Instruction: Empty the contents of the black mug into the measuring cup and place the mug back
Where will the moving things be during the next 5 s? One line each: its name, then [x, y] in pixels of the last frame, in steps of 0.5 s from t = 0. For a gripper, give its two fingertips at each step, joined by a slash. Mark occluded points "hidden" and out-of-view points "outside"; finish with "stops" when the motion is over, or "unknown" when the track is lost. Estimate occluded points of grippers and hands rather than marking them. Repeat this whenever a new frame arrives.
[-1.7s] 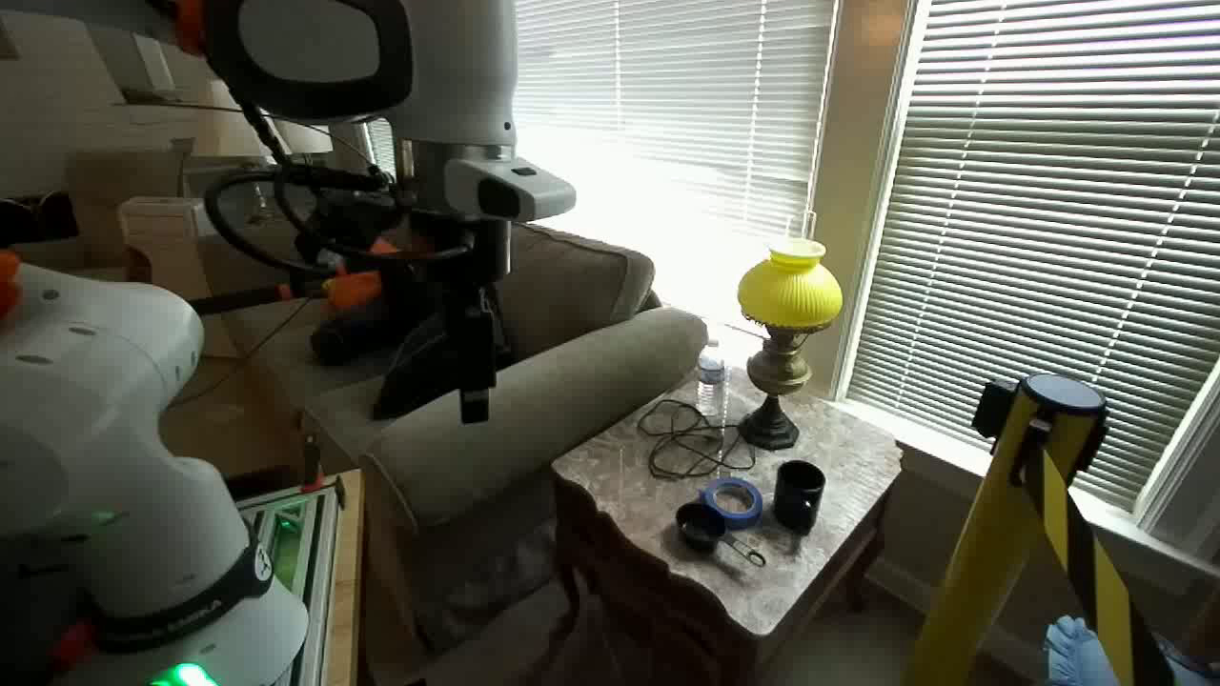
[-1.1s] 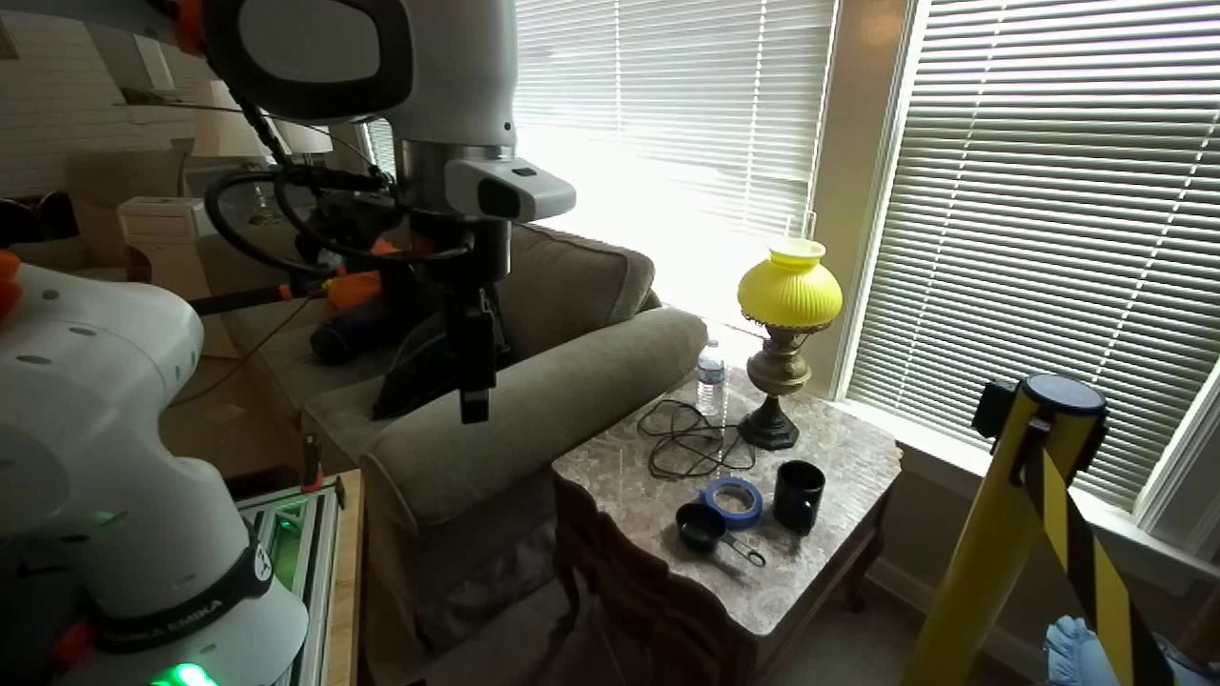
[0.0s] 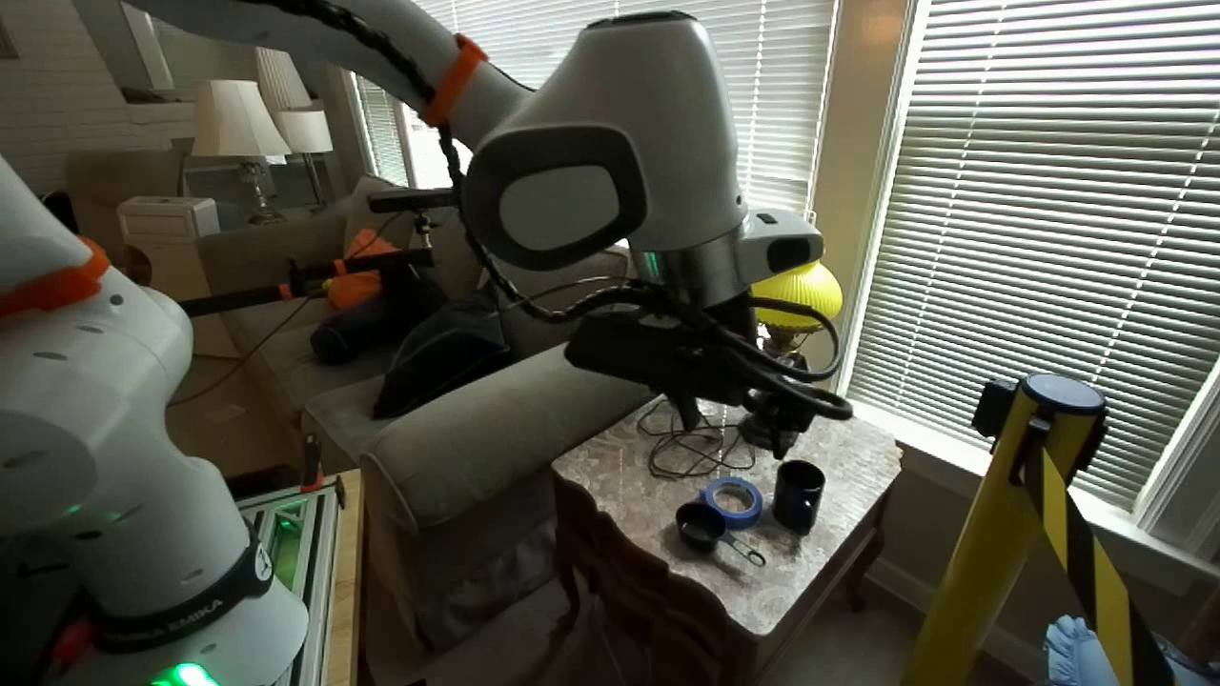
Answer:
gripper: [777, 453]/[694, 429] [773, 402]/[702, 399] [780, 405]/[713, 406] [782, 407]/[715, 408] [801, 442]/[741, 450] [812, 462]/[757, 470] [828, 488]/[774, 495] [828, 490]/[774, 497] [824, 495]/[773, 504] [826, 501]/[785, 509] [825, 508]/[789, 515]

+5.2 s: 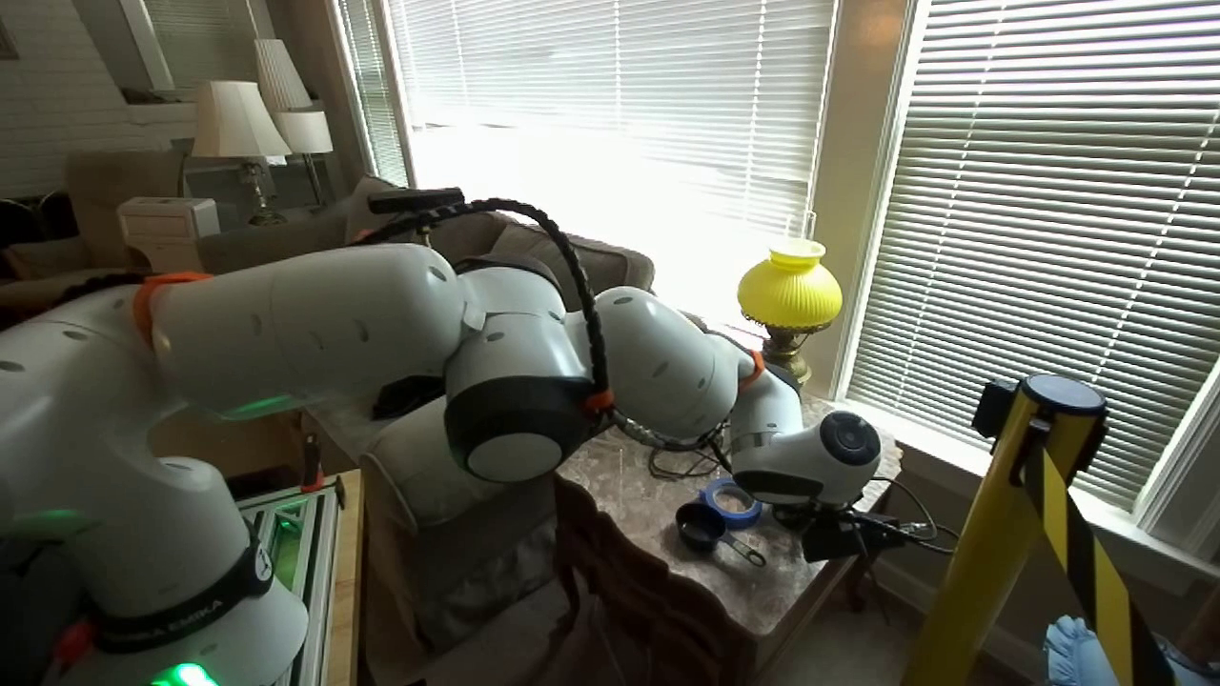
gripper: [823, 510]/[789, 517] [820, 506]/[794, 511] [813, 504]/[803, 506] [815, 501]/[805, 503] [821, 485]/[811, 487] [808, 488]/[797, 490] [792, 489]/[781, 490] [781, 490]/[769, 489] [777, 529]/[765, 527] [785, 539]/[772, 540] [778, 546]/[764, 547]

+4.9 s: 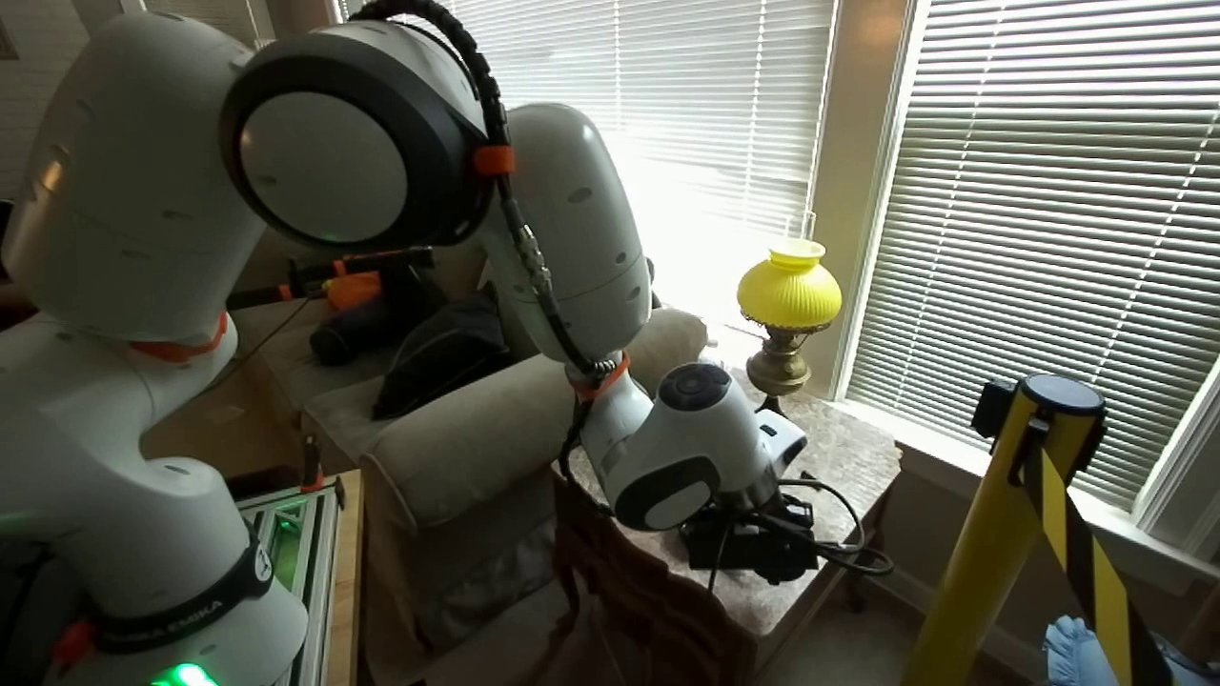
black mug: hidden [753, 518] [735, 516] [723, 518] [719, 518] [717, 515] [719, 515] [721, 517] [720, 518] [717, 518] [709, 514]
gripper: [779, 546]/[766, 546] [764, 524]/[752, 527] [744, 504]/[733, 508] [732, 508]/[721, 513] [743, 505]/[733, 510] [738, 495]/[729, 500] [740, 491]/[732, 496] [739, 492]/[731, 497] [739, 493]/[731, 498] [737, 494]/[729, 499] [726, 481]/[717, 484]

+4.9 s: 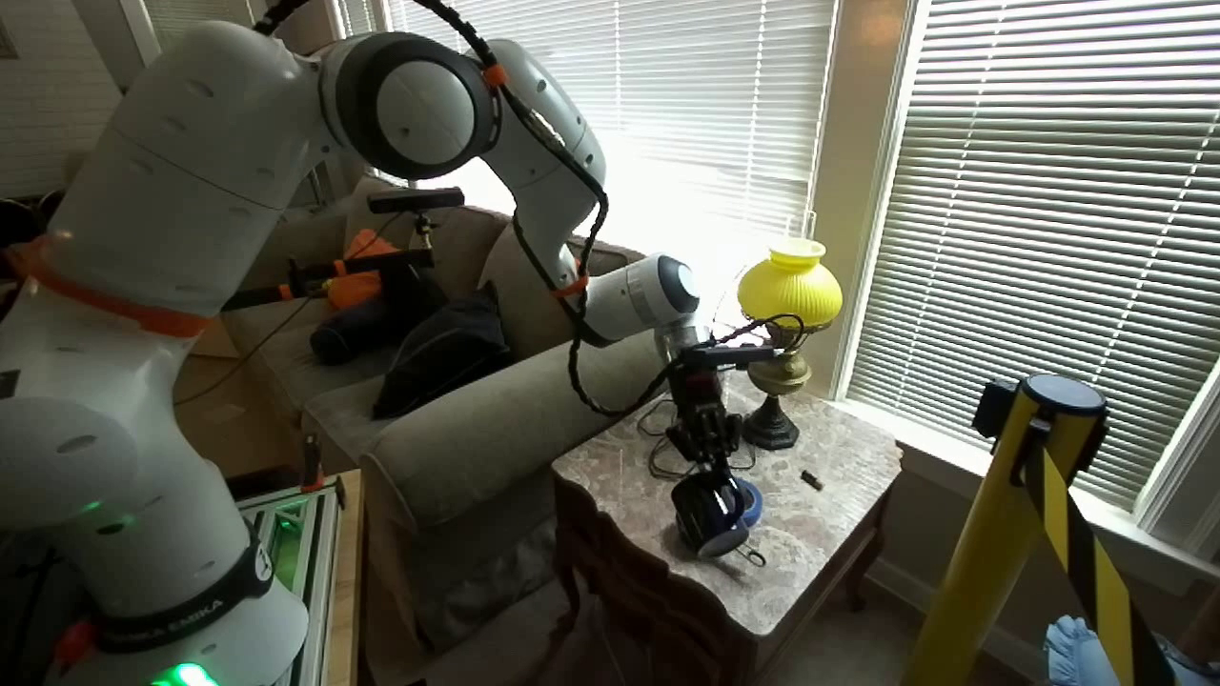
black mug: [709, 514] [709, 510] [717, 510] [724, 501] [722, 495] stops
gripper: [727, 485]/[718, 487] [723, 471]/[714, 472] [732, 476]/[722, 477] [742, 465]/[733, 467] [733, 458]/[724, 459] [728, 461]/[719, 461] [732, 460]/[722, 460] [732, 457]/[723, 457] [729, 453]/[720, 452] stops

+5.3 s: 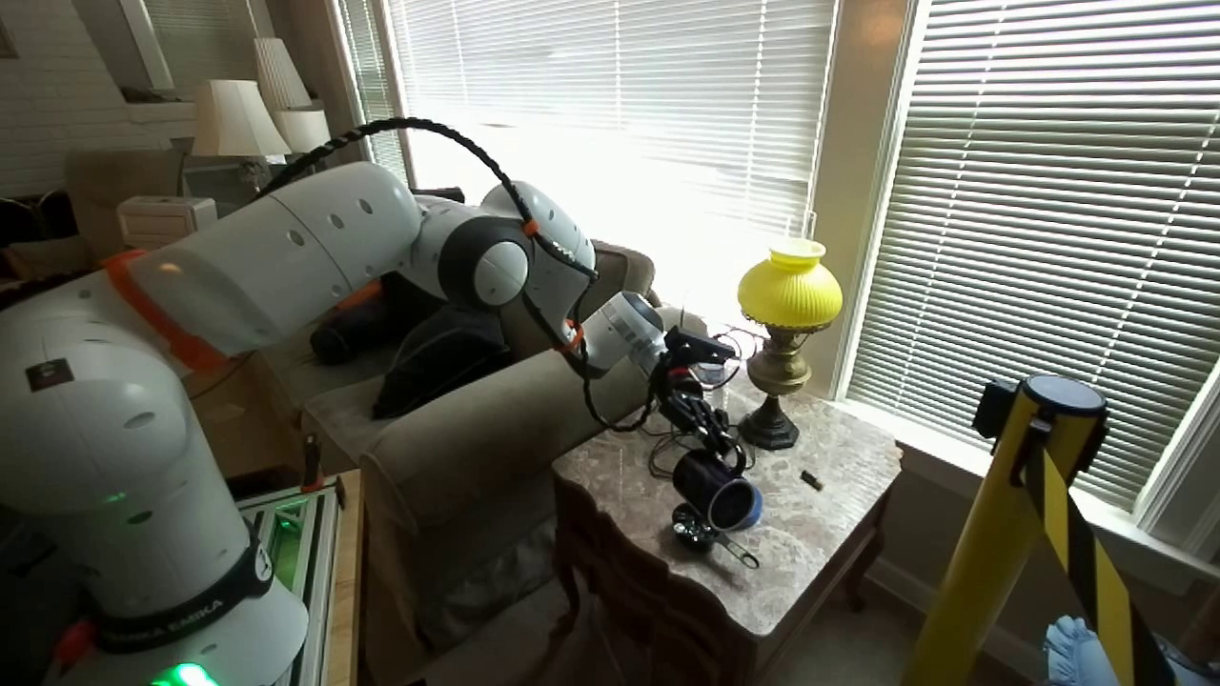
black mug: [715, 490] [715, 490] [714, 490] [707, 491] [706, 481] [710, 477] [715, 478] [720, 473] [727, 465] [735, 481] [744, 506]
gripper: [726, 448]/[718, 447] [728, 447]/[719, 446] [728, 448]/[719, 446] [721, 450]/[712, 448] [717, 439]/[707, 437] [721, 434]/[711, 432] [724, 436]/[714, 435] [729, 428]/[718, 427] [731, 421]/[721, 420] [734, 431]/[724, 431] [757, 476]/[747, 477]

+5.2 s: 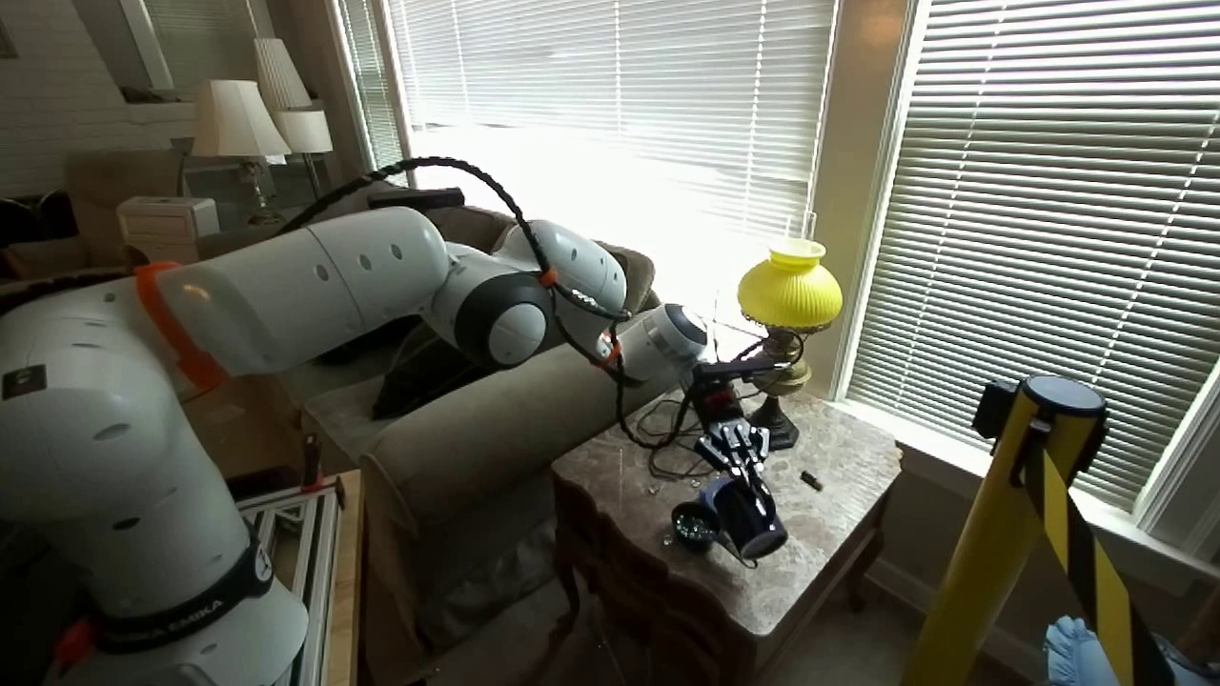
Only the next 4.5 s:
black mug: [747, 516] [774, 502] [781, 494] stops
gripper: [762, 487]/[751, 489] [781, 485]/[770, 489] [785, 488]/[774, 492] [780, 503]/[769, 506] [775, 505]/[764, 507] [768, 506]/[757, 507] [764, 506]/[753, 505] [775, 506]/[763, 504] stops

